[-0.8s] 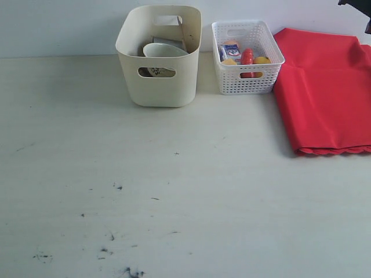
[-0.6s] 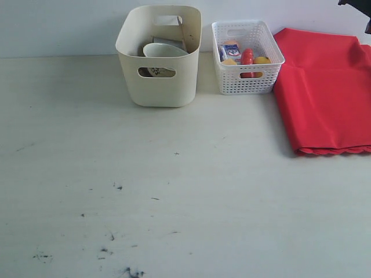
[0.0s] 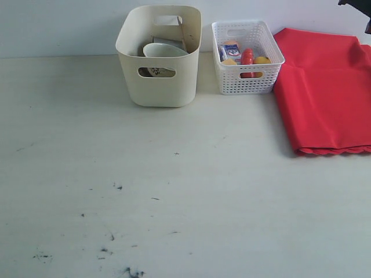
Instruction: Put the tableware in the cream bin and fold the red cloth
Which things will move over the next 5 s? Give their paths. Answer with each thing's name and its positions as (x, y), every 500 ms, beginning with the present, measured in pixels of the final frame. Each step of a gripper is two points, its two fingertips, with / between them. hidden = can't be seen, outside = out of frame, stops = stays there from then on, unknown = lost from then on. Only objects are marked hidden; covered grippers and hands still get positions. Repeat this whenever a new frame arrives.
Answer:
robot's right gripper: (370, 28)/(370, 28) (367, 23)/(367, 23) outside outside outside outside outside outside outside stops

